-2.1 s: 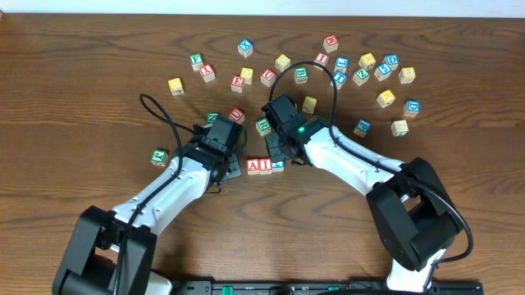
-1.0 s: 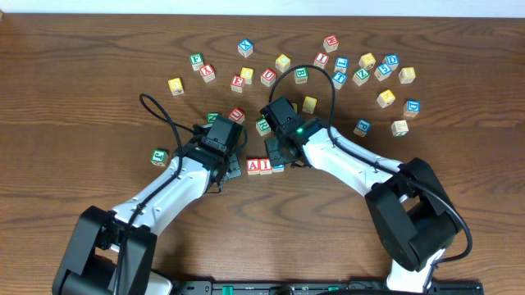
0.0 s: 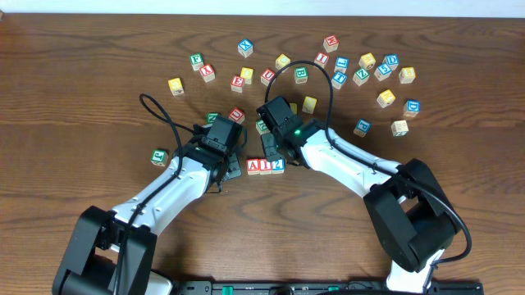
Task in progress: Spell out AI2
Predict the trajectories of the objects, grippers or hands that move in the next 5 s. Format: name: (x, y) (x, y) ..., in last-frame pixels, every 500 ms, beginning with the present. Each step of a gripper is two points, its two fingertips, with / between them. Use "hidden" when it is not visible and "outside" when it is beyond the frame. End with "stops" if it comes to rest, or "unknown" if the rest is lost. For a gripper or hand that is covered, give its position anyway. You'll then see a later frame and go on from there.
robot's left gripper: (220, 168)/(221, 167) (220, 167)/(221, 167) (220, 167)/(221, 167) (222, 161)/(224, 161) (231, 156)/(232, 156) (234, 158)/(235, 158) (239, 155)/(241, 155) (245, 153)/(247, 153) stops
robot's right gripper: (278, 143)/(278, 143) (276, 136)/(276, 136) (273, 136)/(273, 136) (278, 135)/(278, 135) (301, 128)/(301, 128) (314, 121)/(314, 121) (310, 123)/(310, 123) stops

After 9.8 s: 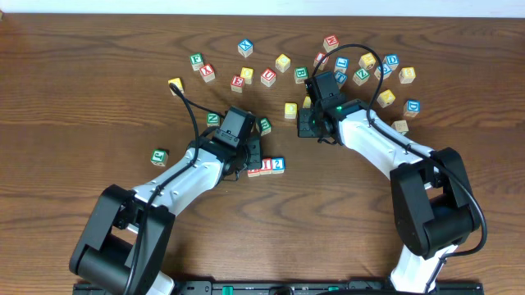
robot's left gripper: (252, 155)/(253, 155) (241, 150)/(242, 150) (233, 160)/(234, 160) (243, 163)/(245, 163) (244, 162)/(245, 162) (242, 162)/(243, 162) (231, 159)/(233, 159) (208, 151)/(209, 151) (180, 135)/(217, 127) stops
robot's right gripper: (309, 124)/(309, 124) (309, 124)/(309, 124) (309, 125)/(309, 125) (309, 124)/(309, 124) (309, 124)/(309, 124) (309, 125)/(309, 125) (309, 126)/(309, 126) (322, 122)/(322, 122) (330, 110)/(375, 109) (335, 118)/(380, 117) (335, 118)/(380, 117)

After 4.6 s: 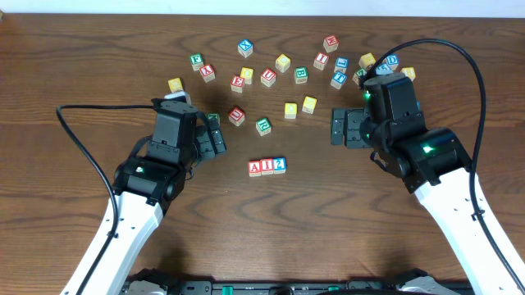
robot's left gripper: (177, 136)/(215, 127) (177, 136)/(216, 127) (177, 139)/(215, 131) (160, 161)/(201, 153) (151, 158)/(188, 155) (154, 158)/(191, 160) (169, 169)/(206, 173) (171, 168)/(210, 175) (173, 167)/(212, 177) (152, 167)/(192, 170) (146, 167)/(187, 169)

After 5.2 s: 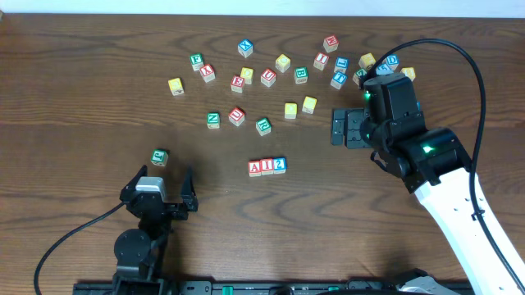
robot's right gripper: (335, 118)/(381, 117) (335, 118)/(381, 117) (339, 92)/(387, 89) (358, 143)/(405, 130) (367, 169)/(414, 158) (366, 172)/(411, 163) stops

